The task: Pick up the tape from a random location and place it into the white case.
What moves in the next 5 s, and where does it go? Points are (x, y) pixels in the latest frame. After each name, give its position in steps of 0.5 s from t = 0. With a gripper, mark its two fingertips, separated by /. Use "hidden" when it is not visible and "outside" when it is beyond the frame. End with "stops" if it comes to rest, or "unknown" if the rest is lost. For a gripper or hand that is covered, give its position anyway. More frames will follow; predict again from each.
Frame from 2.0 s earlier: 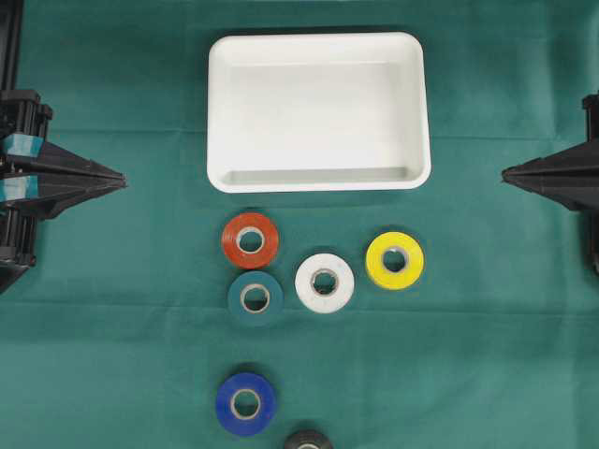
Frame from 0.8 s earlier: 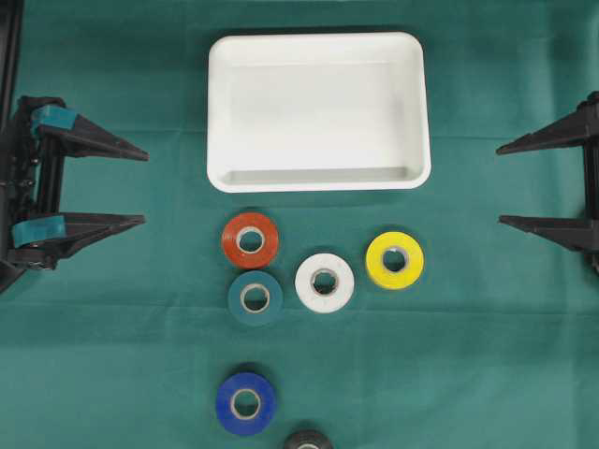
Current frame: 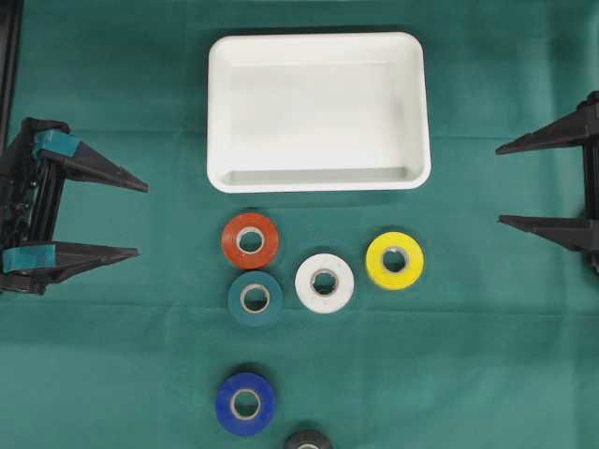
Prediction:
robot's left gripper: (149, 181)/(133, 265) (186, 184)/(171, 268) (287, 195)/(276, 281) (389, 200)/(382, 290) (443, 197)/(439, 287) (444, 208)/(443, 293) (435, 216)/(438, 295) (431, 214)/(435, 293) (432, 215)/(435, 293) (418, 224)/(423, 297) (404, 236)/(408, 303)
robot's right gripper: (510, 227)/(502, 144) (510, 227)/(502, 144) (510, 227)/(502, 144) (506, 217)/(501, 134) (504, 217)/(500, 135) (503, 217)/(499, 135) (501, 217)/(497, 136) (499, 217)/(495, 136) stops

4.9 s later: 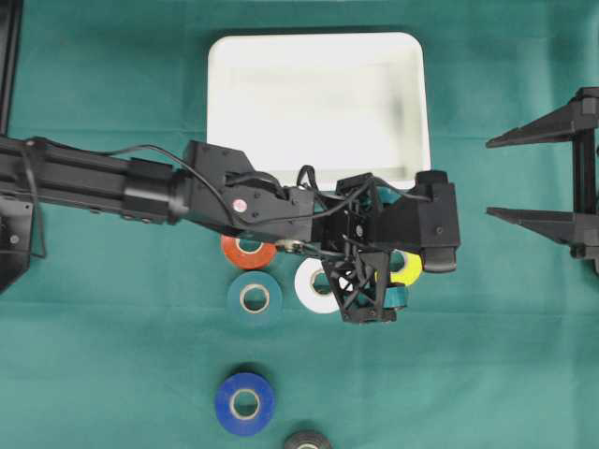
yellow tape roll: (394, 260) (394, 260) (394, 260) (394, 260) (394, 258) (394, 259) (396, 265) (401, 256) (409, 244) (414, 241) (416, 239)
robot's left gripper: (407, 233)/(411, 301) (403, 246)/(407, 309) (401, 251)/(405, 312) (399, 253)/(405, 312) (392, 278)/(393, 294) (396, 279)/(397, 295) (402, 282)/(402, 298) (409, 268)/(409, 286) (420, 255)/(419, 274) stops

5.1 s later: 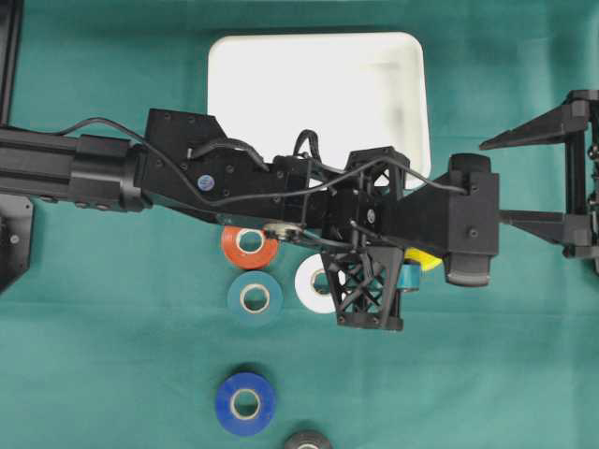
yellow tape roll: (416, 239) (390, 243) (334, 254) (304, 228) (322, 133) (306, 54) (303, 35) (303, 36) (302, 37) (302, 42) (309, 65)
robot's left gripper: (423, 252)/(422, 271) (402, 252)/(401, 272) (354, 262)/(352, 282) (331, 248)/(330, 267) (330, 144)/(334, 162) (313, 59)/(319, 75) (312, 48)/(319, 63) (313, 49)/(319, 64) (312, 50)/(318, 65) (310, 53)/(317, 68) (319, 79)/(326, 92)

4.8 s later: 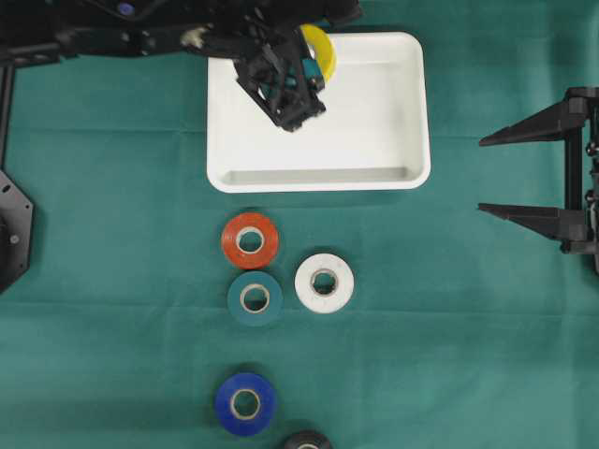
yellow tape roll: (308, 55) (312, 83) (307, 94) (306, 99) (304, 104) stops
robot's left gripper: (316, 69)/(323, 83) (321, 93)/(327, 106) (318, 104)/(324, 117) (314, 103)/(323, 123) (309, 89)/(331, 137) (313, 53)/(337, 107) (323, 83)/(343, 142) (315, 145)/(325, 209) (232, 130)/(238, 200) (141, 132)/(143, 204) (127, 153)/(129, 217)

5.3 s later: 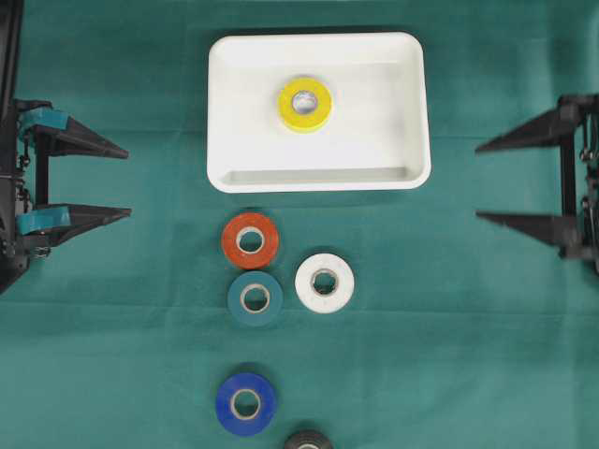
robot's right gripper: (482, 221)/(480, 146) (492, 268)/(479, 193) (422, 280)/(410, 205) (300, 303)/(291, 227) (226, 317)/(219, 241) (234, 321)/(227, 247) (265, 334)/(258, 265) (268, 333)/(262, 264) (266, 333)/(260, 265) (265, 334)/(259, 266) (260, 341)/(254, 278)

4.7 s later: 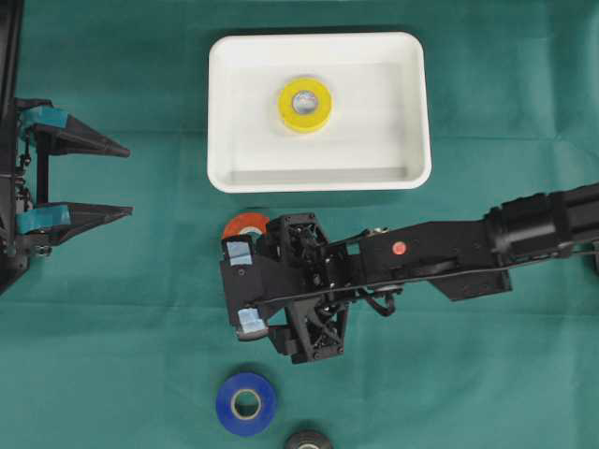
robot's right gripper: (263, 336)/(257, 270) (257, 347)/(251, 285) (255, 352)/(249, 293) (254, 332)/(251, 306) (255, 333)/(252, 307) (255, 327)/(253, 304) (254, 311)/(251, 284) (251, 299)/(247, 270) stops

